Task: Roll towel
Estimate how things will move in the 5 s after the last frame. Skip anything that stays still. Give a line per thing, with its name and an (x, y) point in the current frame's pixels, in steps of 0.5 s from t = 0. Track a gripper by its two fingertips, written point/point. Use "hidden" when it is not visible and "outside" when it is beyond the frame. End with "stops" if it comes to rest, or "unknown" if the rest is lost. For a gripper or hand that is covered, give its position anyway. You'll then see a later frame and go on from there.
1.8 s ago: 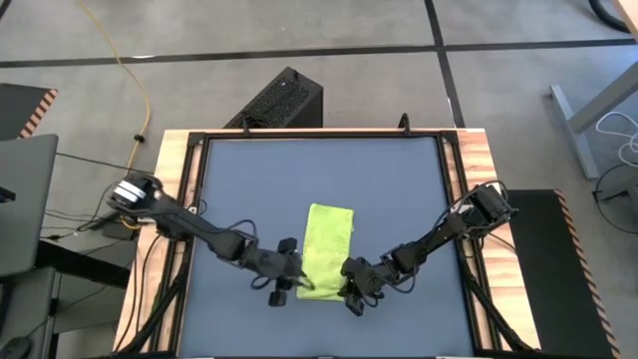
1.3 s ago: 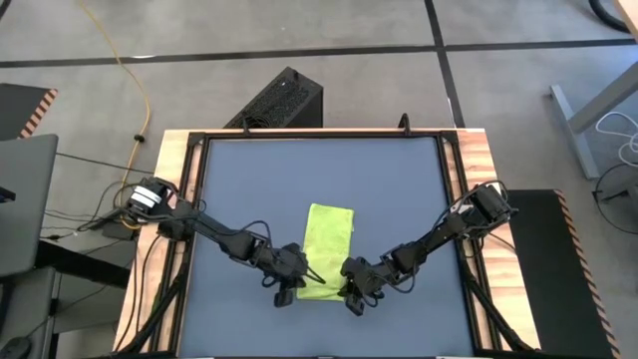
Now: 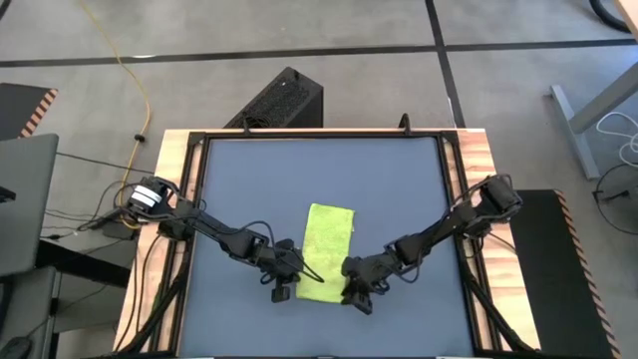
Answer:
lime green towel: (326, 252) (326, 252) (326, 252) (326, 252) (326, 252) (326, 252) (326, 253) (326, 255) (327, 258) (332, 268) (335, 272)
robot's left gripper: (299, 279)/(299, 279) (301, 281)/(301, 281) (308, 273)/(308, 273) (302, 285)/(302, 285) (294, 294)/(288, 304) (303, 292)/(296, 304) (303, 294)/(297, 304) (299, 294)/(296, 300) (297, 304)/(297, 304) (296, 305)/(296, 305) (299, 297)/(298, 301)
robot's right gripper: (341, 305)/(341, 296) (337, 298)/(338, 289) (336, 299)/(337, 290) (338, 297)/(337, 288) (351, 313)/(345, 302) (343, 307)/(338, 295) (339, 307)/(335, 295) (341, 305)/(339, 297) (344, 304)/(344, 304) (348, 312)/(348, 311) (353, 315)/(353, 314)

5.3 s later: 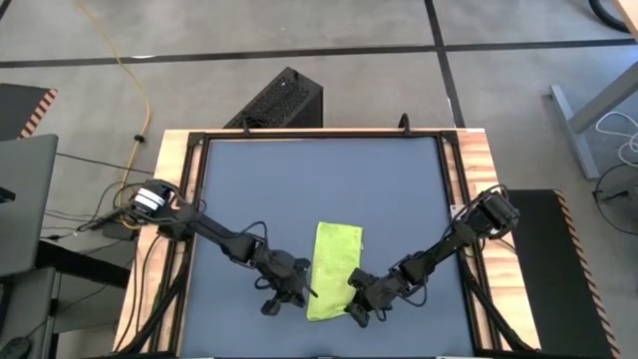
robot's left gripper: (306, 306)/(304, 308) (313, 316)/(311, 320) (319, 326)/(314, 337) (321, 325)/(316, 337) (321, 324)/(318, 331) (318, 320)/(315, 326) (323, 320)/(319, 331) (324, 327)/(324, 327) (323, 324)/(323, 324) (324, 317)/(324, 317) (327, 308)/(327, 308)
robot's right gripper: (350, 313)/(351, 313) (358, 323)/(359, 323) (357, 320)/(357, 320) stops

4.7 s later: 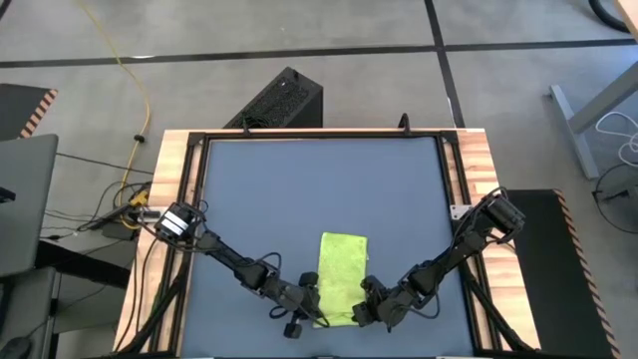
robot's left gripper: (323, 316)/(323, 316) (332, 302)/(332, 302) (330, 325)/(330, 325) (328, 319)/(328, 319) (325, 310)/(325, 310) (331, 319)/(331, 319) (331, 324)/(331, 324) stops
robot's right gripper: (356, 318)/(357, 318) (355, 318)/(358, 317) (355, 317)/(358, 316) (354, 316)/(357, 315) (354, 316)/(357, 315) (354, 316)/(357, 315) (354, 316)/(357, 316) (355, 319)/(358, 318) (358, 315)/(361, 314) (360, 313)/(369, 309) (362, 323)/(372, 319)

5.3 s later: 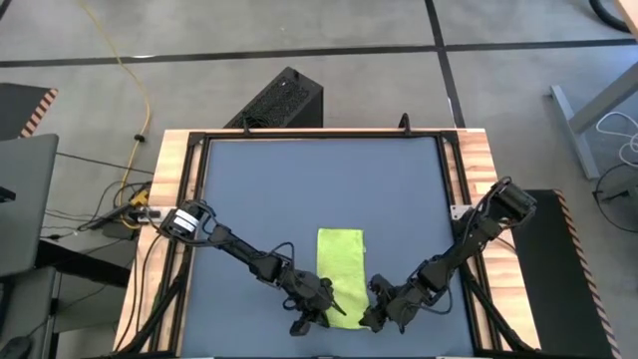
lime green towel: (341, 277) (342, 278) (342, 278) (343, 280) (344, 283) (346, 286) (347, 289) stops
robot's left gripper: (330, 328)/(330, 328) (329, 329)/(329, 329) (328, 330)/(328, 330) (332, 332)/(332, 332) (332, 326)/(332, 326) (325, 324)/(325, 325) (325, 325)/(318, 337) (331, 332)/(325, 341) (324, 339)/(324, 340) (321, 335)/(321, 335) (321, 329)/(321, 329)
robot's right gripper: (360, 326)/(368, 319) (374, 351)/(369, 332) (364, 334)/(362, 321) (365, 328)/(365, 324) (370, 343)/(370, 343) (364, 334)/(365, 334) (361, 329)/(361, 329) stops

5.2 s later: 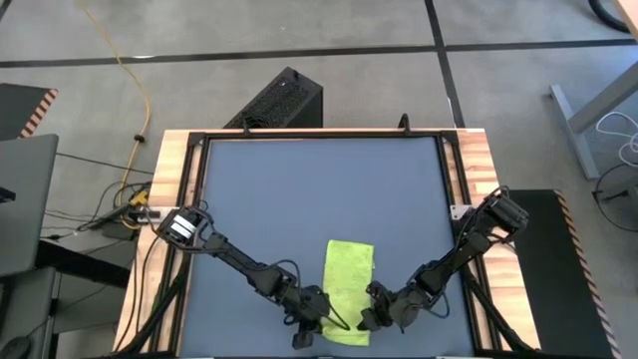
robot's left gripper: (322, 327)/(322, 327) (322, 324)/(322, 324) (331, 317)/(331, 317) stops
robot's right gripper: (362, 330)/(366, 328) (376, 321)/(379, 317) (369, 340)/(368, 332) (368, 343)/(367, 335) (370, 343)/(368, 335) (366, 345)/(365, 338) (370, 341)/(370, 341) (367, 338)/(367, 338) (370, 329)/(370, 329) stops

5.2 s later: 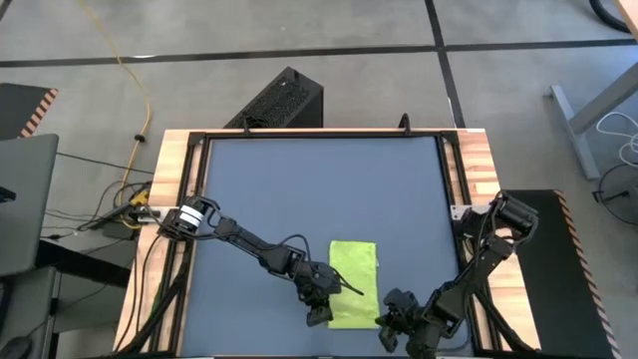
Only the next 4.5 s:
robot's left gripper: (333, 316)/(333, 316) (332, 315)/(332, 315) (331, 314)/(331, 314) (322, 303)/(323, 310) (329, 309)/(325, 319) (333, 322)/(327, 327) (339, 321)/(332, 326) (333, 320)/(330, 324) (326, 324)/(326, 324) (326, 325)/(326, 325)
robot's right gripper: (374, 321)/(374, 321) (373, 312)/(373, 312) (373, 310)/(374, 310) (372, 309)/(373, 309) (372, 309)/(372, 308) (371, 309)/(372, 309) (371, 311)/(371, 311) (371, 311)/(372, 311) (370, 313)/(372, 311) (380, 312)/(387, 305)

